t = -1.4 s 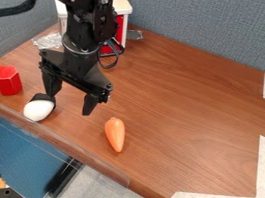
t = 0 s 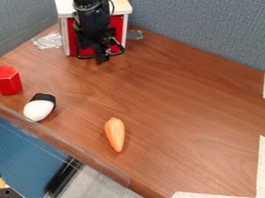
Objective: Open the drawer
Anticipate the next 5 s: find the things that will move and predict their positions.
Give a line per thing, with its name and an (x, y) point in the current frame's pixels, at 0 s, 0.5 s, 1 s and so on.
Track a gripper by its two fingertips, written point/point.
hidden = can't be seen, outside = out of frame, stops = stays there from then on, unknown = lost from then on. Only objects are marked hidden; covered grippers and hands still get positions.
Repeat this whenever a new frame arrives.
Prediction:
red drawer with black handle: (96, 33) (96, 33) (96, 33) (96, 35) (97, 37) (98, 41) (100, 46) (101, 50) (102, 52) (104, 54) (104, 55)
black robot gripper: (88, 49)/(100, 63) (87, 49)/(101, 65) (89, 53)/(101, 70) (93, 59)/(101, 75) (95, 63)/(102, 77) (97, 68)/(103, 81) (99, 76)/(104, 90) (102, 82)/(106, 96) (104, 86)/(109, 99) (106, 89)/(112, 102) (105, 90)/(110, 103)

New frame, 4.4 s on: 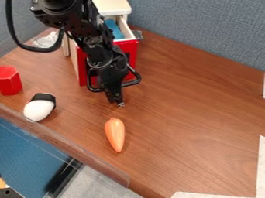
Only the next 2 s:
black robot gripper: (106, 89)/(112, 102) (105, 90)/(111, 103) (103, 90)/(109, 104) (102, 90)/(108, 104) (89, 76)/(97, 93)

